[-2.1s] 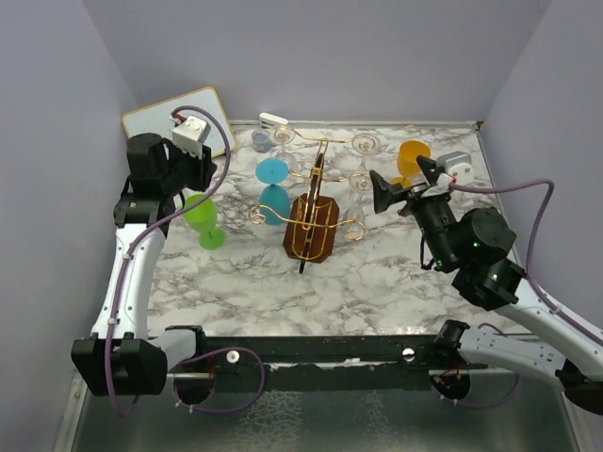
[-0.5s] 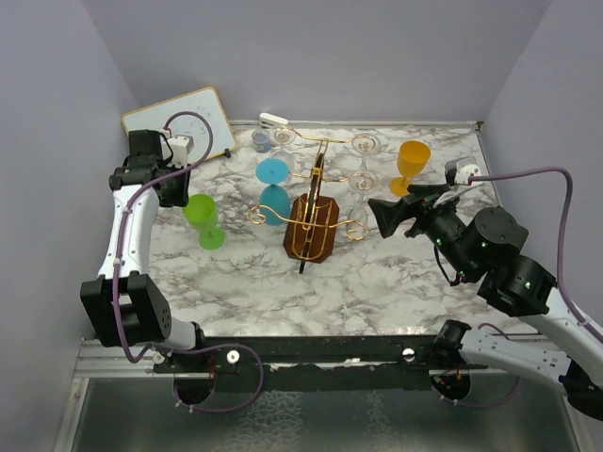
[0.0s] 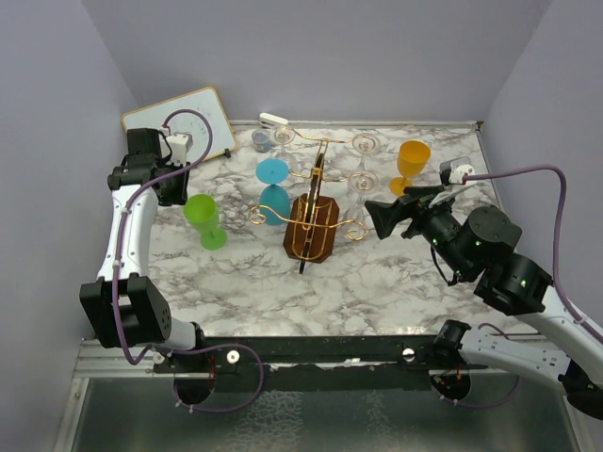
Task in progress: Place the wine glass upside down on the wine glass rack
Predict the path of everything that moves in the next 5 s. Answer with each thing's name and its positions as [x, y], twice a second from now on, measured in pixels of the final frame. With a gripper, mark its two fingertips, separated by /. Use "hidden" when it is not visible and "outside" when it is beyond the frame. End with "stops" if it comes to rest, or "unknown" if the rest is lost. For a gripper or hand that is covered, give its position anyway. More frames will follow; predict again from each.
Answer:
green wine glass: [204, 219] [205, 219] [167, 152] [218, 138] [268, 124] [312, 155] [319, 155] [324, 156] [329, 156] [334, 157] [339, 161]
robot's left gripper: [180, 197]/[187, 198] [188, 208]/[191, 208] [161, 142]/[162, 142] [208, 89]/[209, 89] [252, 162]/[253, 162] [292, 191]/[292, 190] [302, 189]/[302, 189] [310, 188]/[311, 188] [316, 192]/[316, 192] [316, 192]/[317, 192] [322, 196]/[322, 196]
robot's right gripper: [368, 200]/[405, 187] [370, 201]/[407, 188] [361, 191]/[400, 181] [337, 139]/[375, 132] [315, 118]/[329, 111] [336, 129]/[340, 123] [351, 130]/[353, 121] [345, 128]/[347, 117] [347, 122]/[348, 119] stops

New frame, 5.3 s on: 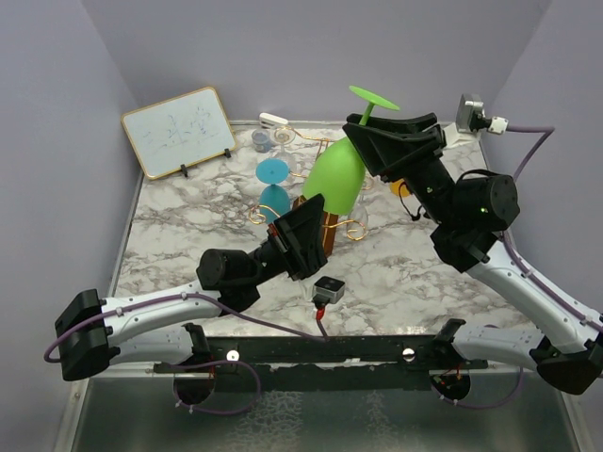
green wine glass: [342, 163] [348, 161] [344, 157] [343, 156] [342, 155] [341, 156] [339, 157] [360, 148] [390, 191] [404, 246] [382, 284]
robot's left gripper: [326, 196]/[326, 195] [332, 194]/[333, 194] [330, 192]/[331, 192] [330, 191]/[330, 191] [329, 191]/[329, 191] [328, 191]/[328, 191] [327, 192]/[327, 191] [316, 198]/[334, 189] [284, 172]/[306, 172] [195, 95]/[239, 116] [169, 122]/[215, 138]
robot's right gripper: [346, 124]/[349, 116] [368, 129]/[372, 120] [357, 126]/[361, 119] [356, 122]/[358, 118] [355, 119]/[356, 116] [350, 123]/[352, 117] [354, 118]/[354, 116] [379, 111]/[380, 110] [431, 133]/[433, 132] [379, 239]/[381, 237] [375, 270]/[375, 268]

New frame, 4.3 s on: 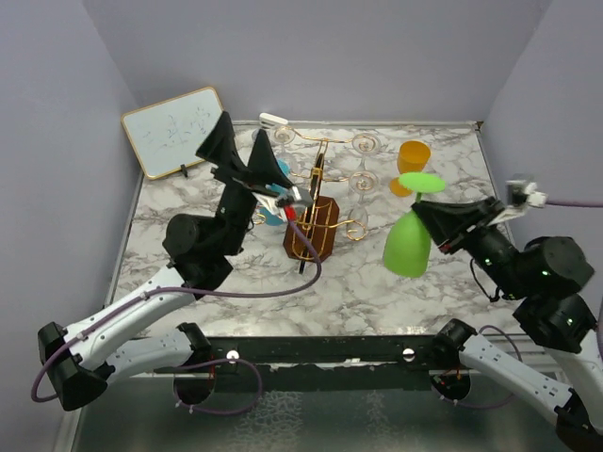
green wine glass: [411, 234] [389, 272] [368, 292] [354, 280] [346, 269] [338, 265] [336, 264] [339, 270] [335, 263] [337, 254] [346, 248]
robot's left gripper: [229, 112]/[264, 129] [170, 107]/[218, 125] [177, 137]/[219, 152] [175, 139]/[217, 151] [177, 139]/[219, 151] [180, 139]/[221, 151] stops
robot's right gripper: [413, 202]/[415, 201] [380, 265]/[381, 263] [366, 276]/[366, 274] [354, 265]/[355, 262] [349, 253]/[350, 251] [335, 248]/[336, 246] [337, 250]/[338, 248] [341, 257]/[342, 255] [335, 248]/[336, 245] [338, 239]/[339, 237] [348, 227]/[349, 225]

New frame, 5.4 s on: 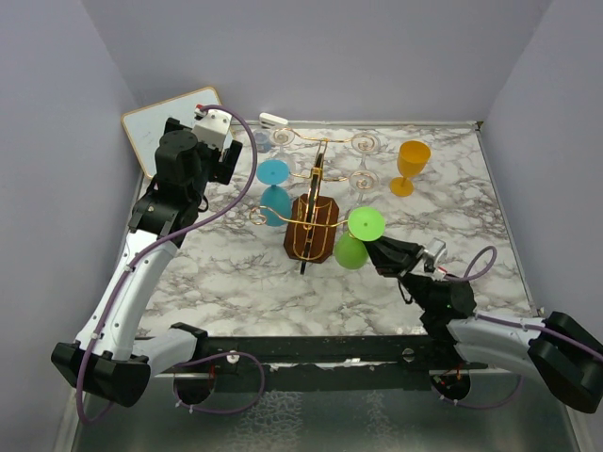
green wine glass: [355, 244] [352, 250] [348, 254] [352, 253] [351, 252] [348, 248] stops
orange wine glass: [410, 166] [410, 166] [410, 166] [410, 166] [410, 166] [410, 166] [410, 166] [410, 166] [410, 167] [428, 156] [478, 99]
robot's left gripper: [184, 140]/[224, 154] [184, 140]/[224, 154] [183, 142]/[224, 154] [184, 148]/[225, 159] [184, 155]/[224, 166] [182, 159]/[223, 168] [186, 170]/[226, 180] [190, 167]/[228, 182] [184, 171]/[222, 185] [182, 150]/[221, 166] [222, 113]/[255, 130]
robot's right gripper: [362, 230]/[364, 228] [359, 239]/[360, 237] [352, 241]/[357, 234] [349, 257]/[368, 230] [367, 244]/[393, 228] [389, 214]/[424, 219] [425, 171]/[456, 186] [420, 150]/[440, 158] [422, 161]/[427, 163] [445, 159]/[447, 160] [502, 113]/[504, 114]

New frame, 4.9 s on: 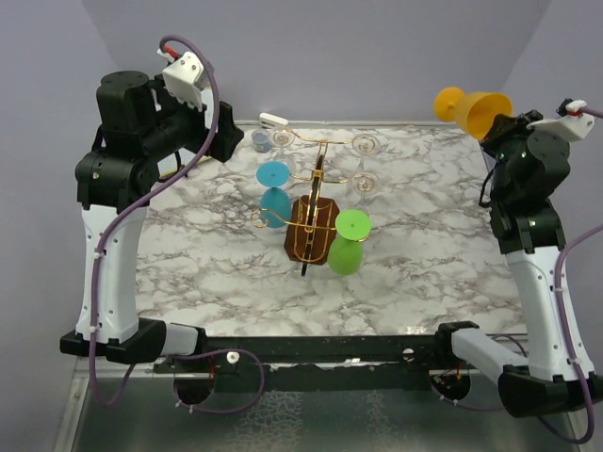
orange wine glass: [477, 112] [483, 61] [379, 17] [358, 45] [337, 73] [316, 102] [306, 106] [305, 110] [303, 114] [301, 115] [299, 113]
robot's left gripper: [206, 114]/[243, 132] [259, 109]/[282, 121] [299, 79]/[307, 79] [302, 79]/[304, 69] [301, 92]/[303, 77] [305, 83]/[304, 71] [306, 76]/[304, 68] [305, 74]/[305, 71] stops
robot's right gripper: [500, 116]/[502, 117] [517, 58]/[519, 58] [404, 9]/[407, 8] [389, 65]/[392, 64] [360, 108]/[361, 107] [314, 126]/[315, 125] [302, 132]/[303, 132] [300, 138]/[301, 137] [296, 143]/[296, 143] [290, 143]/[290, 143] [290, 140]/[291, 140]

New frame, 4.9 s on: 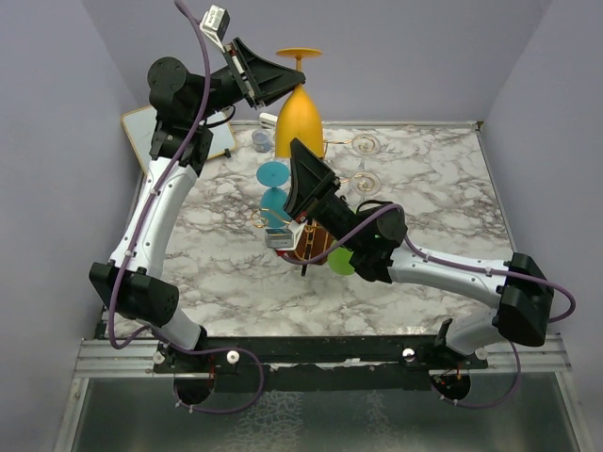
orange wine glass: [299, 113] [299, 111] [300, 109] [301, 108] [274, 116] [242, 126] [230, 198] [243, 256] [267, 264] [277, 257] [274, 253]
robot's left gripper: [304, 78]/[304, 75] [305, 78]/[305, 76] [306, 77]/[306, 75] [312, 80]/[313, 80] [290, 35]/[290, 36] [254, 87]/[255, 88] [236, 167]/[237, 168] [259, 243]/[259, 244] [280, 255]/[280, 257] [281, 239]/[281, 240] [276, 237]/[276, 239]
robot's right gripper: [290, 140]/[291, 140] [289, 138]/[289, 138] [290, 134]/[291, 134] [287, 134]/[295, 132] [295, 146]/[308, 136] [330, 150]/[370, 118] [370, 107]/[426, 85] [382, 113]/[427, 108] [390, 119]/[435, 116] [388, 122]/[433, 118] [381, 125]/[424, 120]

